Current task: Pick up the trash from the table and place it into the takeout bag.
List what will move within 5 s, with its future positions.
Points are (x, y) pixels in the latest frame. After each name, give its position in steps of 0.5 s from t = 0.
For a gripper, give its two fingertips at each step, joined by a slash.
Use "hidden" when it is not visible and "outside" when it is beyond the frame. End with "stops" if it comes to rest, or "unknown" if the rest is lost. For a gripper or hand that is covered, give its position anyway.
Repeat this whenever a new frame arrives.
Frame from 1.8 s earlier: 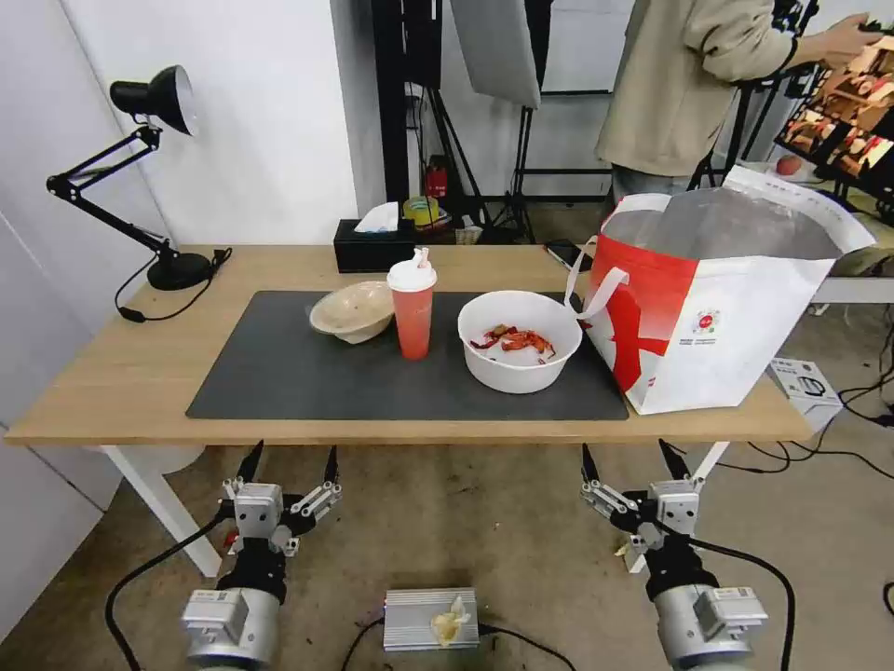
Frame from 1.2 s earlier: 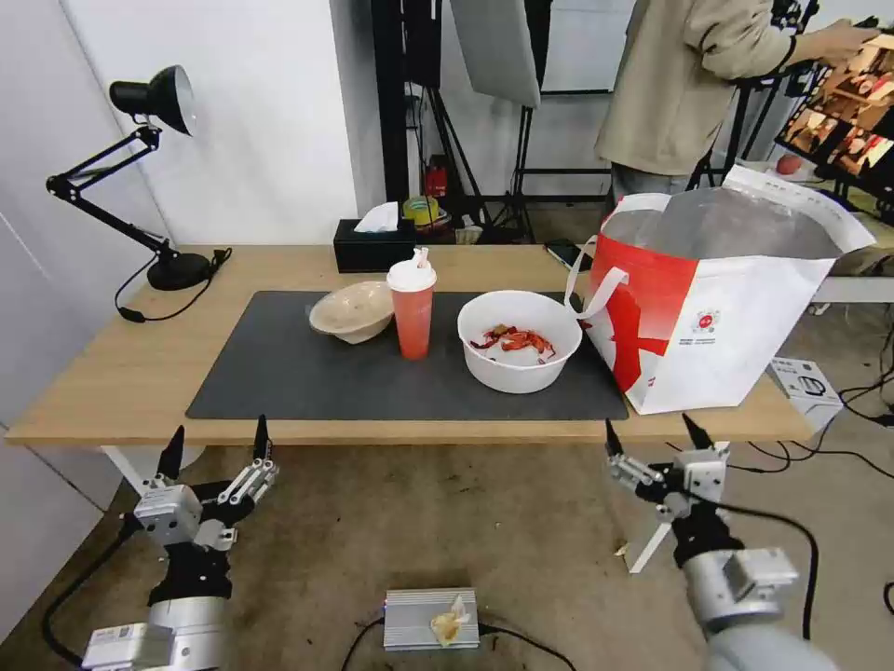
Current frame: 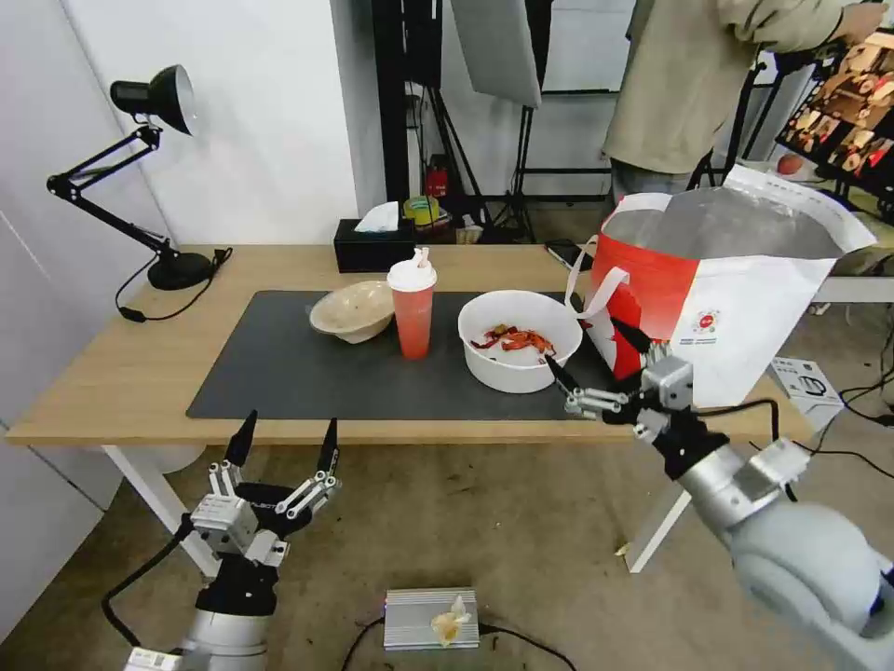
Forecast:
white bowl with food scraps: (520, 340) (520, 340) (520, 340) (520, 340) (520, 340) (520, 340) (520, 340) (520, 339) (520, 338) (529, 335) (540, 330)
robot's right gripper: (613, 320)/(547, 356) (574, 295)/(517, 335) (523, 292)/(475, 329) (495, 308)/(453, 342) (493, 309)/(454, 343) (502, 314)/(465, 349) (515, 326)/(477, 357) (513, 335)/(475, 366) (518, 340)/(481, 371) (514, 340)/(482, 370) (501, 350)/(487, 363)

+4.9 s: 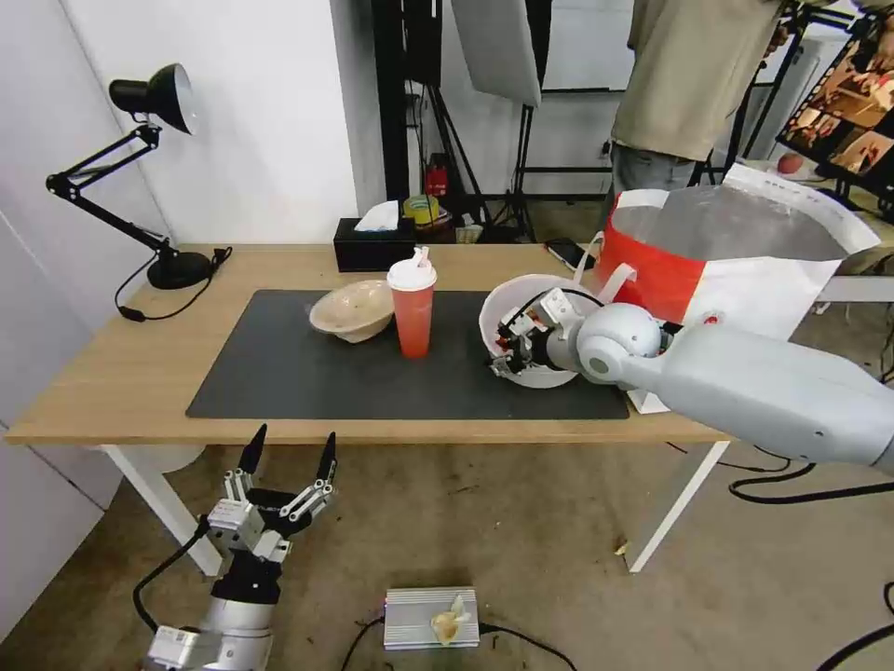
white bowl with food scraps: (541, 330) (536, 332) (533, 333) (525, 330) (520, 317) (511, 298) (488, 261) (493, 201) (544, 132) (655, 120) (745, 130)
robot's right gripper: (505, 347)/(486, 365) (493, 355)/(492, 355) (489, 352)/(489, 352) (476, 350)/(476, 350) (474, 344)/(474, 344) (466, 326)/(466, 326) (430, 303)/(430, 303) (418, 224)/(417, 224) (475, 165)/(475, 166) (591, 160)/(591, 160) (668, 177)/(668, 177)

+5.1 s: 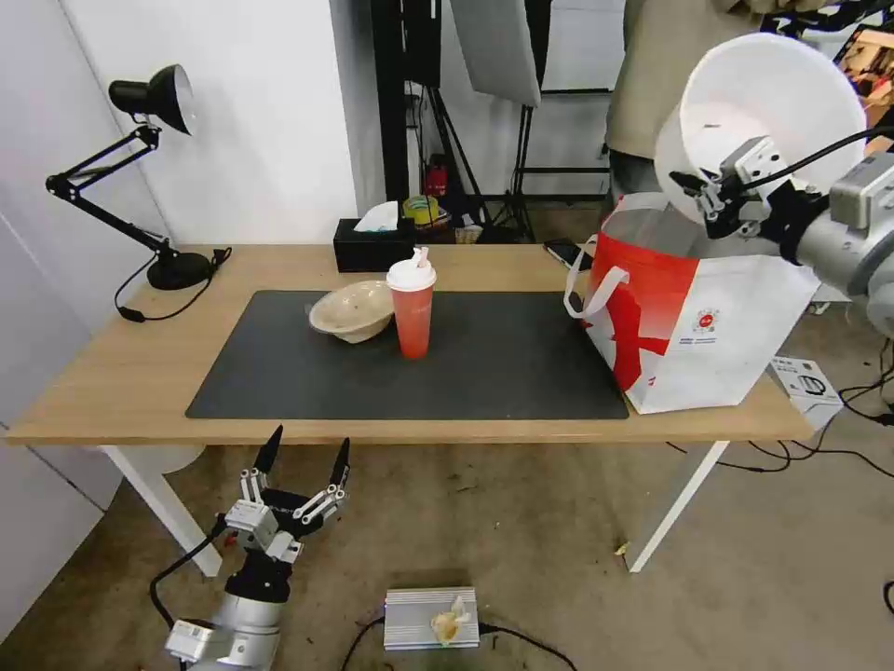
white bowl with food scraps: (761, 133) (773, 136) (758, 150) (738, 170) (739, 176) (705, 211) hidden hidden hidden hidden hidden
robot's left gripper: (280, 432)/(348, 444) (281, 433)/(348, 445) (284, 436)/(350, 448) (283, 439)/(349, 450) (284, 440)/(349, 451) (284, 442)/(349, 453) (285, 441)/(350, 452) (286, 441)/(351, 452) (281, 433)/(348, 445) (274, 423)/(344, 436) (236, 419)/(314, 427)
robot's right gripper: (676, 172)/(676, 173) (687, 170)/(687, 170) (674, 183)/(674, 183) (661, 199)/(661, 199) (663, 205)/(663, 205) (668, 203)/(659, 210) (688, 191)/(648, 221) (709, 176)/(648, 221) (706, 153)/(641, 196) (718, 129)/(631, 171) (653, 213)/(574, 244)

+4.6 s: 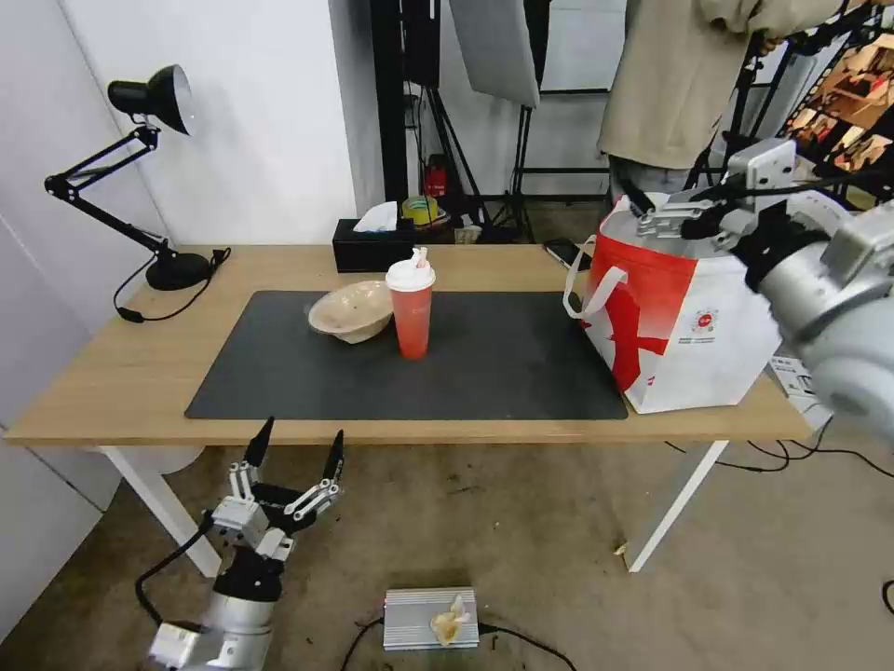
robot's left gripper: (268, 424)/(340, 437) (232, 413)/(311, 420) (230, 408)/(310, 416) (230, 407)/(310, 416) (240, 414)/(320, 424) (244, 421)/(322, 431) (245, 427)/(322, 437) (249, 434)/(325, 444) stops
robot's right gripper: (709, 136)/(621, 176) (641, 241)/(565, 271) (611, 316)/(539, 347) (595, 378)/(522, 413) (589, 398)/(515, 434) (590, 402)/(516, 437) (581, 401)/(511, 437) (567, 366)/(502, 402) (550, 345)/(492, 374) (515, 340)/(463, 361) (487, 329)/(436, 344)

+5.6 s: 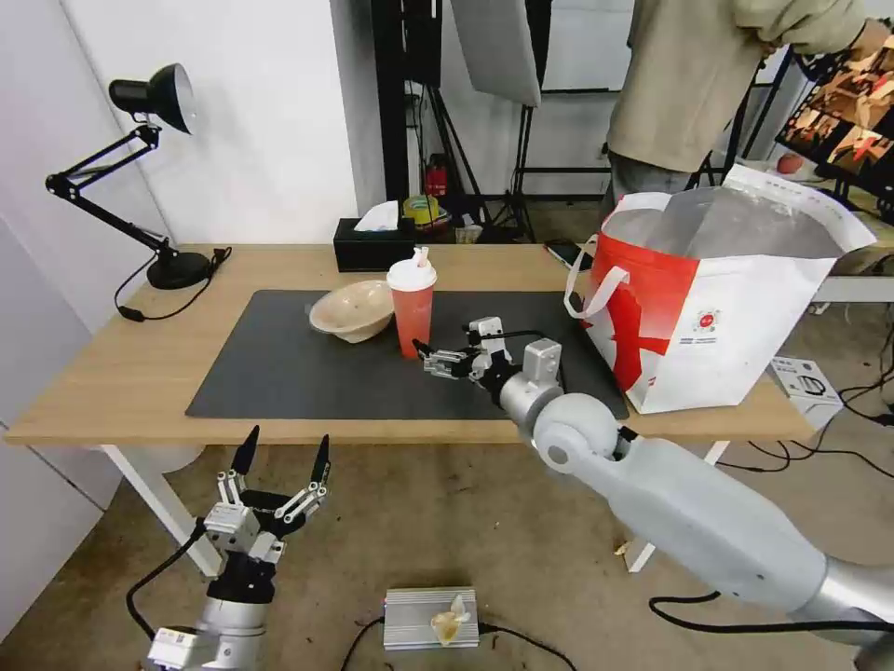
red cup with white lid: (412, 306) (412, 306) (412, 306) (412, 306) (412, 306) (412, 306) (411, 304) (411, 302) (416, 296) (419, 294) (421, 288)
robot's right gripper: (462, 328)/(413, 341) (459, 329)/(411, 344) (452, 328)/(405, 345) (445, 325)/(399, 343) (446, 323)/(401, 341) (447, 318)/(403, 336) (442, 314)/(399, 332) (438, 309)/(395, 329) (431, 310)/(399, 325) (421, 313)/(412, 317) (422, 310)/(421, 311)

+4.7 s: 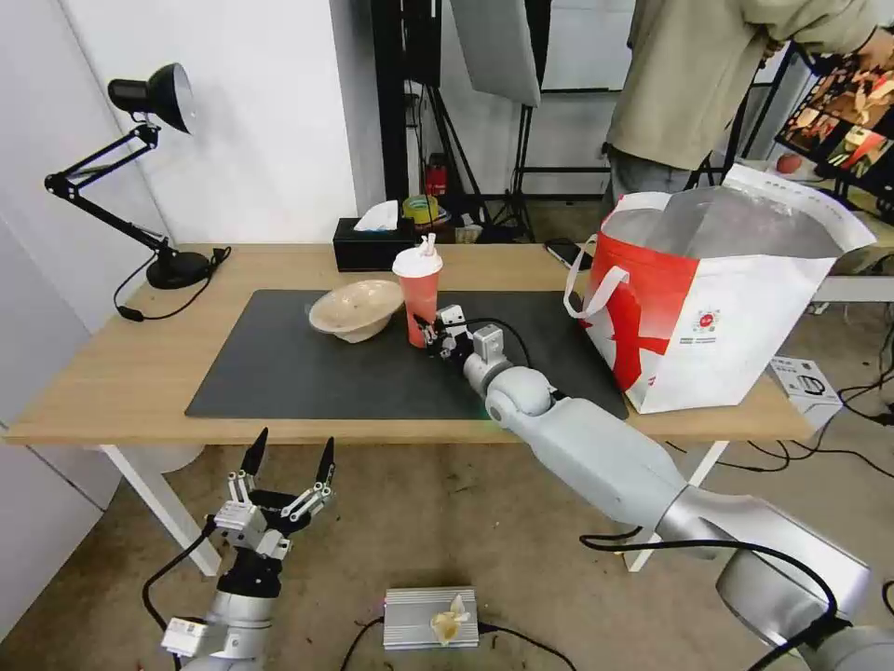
red cup with white lid: (419, 294) (423, 285) (432, 263) (471, 210) (563, 138) (685, 64) (740, 70) (740, 127) (717, 179) (698, 209) (696, 215)
robot's left gripper: (265, 434)/(333, 443) (265, 434)/(333, 443) (261, 435)/(330, 445) (258, 436)/(329, 449) (259, 434)/(331, 450) (253, 425)/(328, 444) (254, 417)/(331, 438) (256, 415)/(333, 436) (263, 417)/(339, 439) (265, 421)/(339, 442) (264, 424)/(338, 445)
robot's right gripper: (421, 314)/(417, 315) (425, 308)/(423, 308) (425, 288)/(424, 289) (459, 247)/(457, 248) (568, 169)/(566, 171) (677, 104)/(674, 106) (742, 115)/(740, 117) (760, 165)/(759, 167) (745, 191)/(744, 193) (731, 209)/(731, 211) (731, 210)/(727, 220)

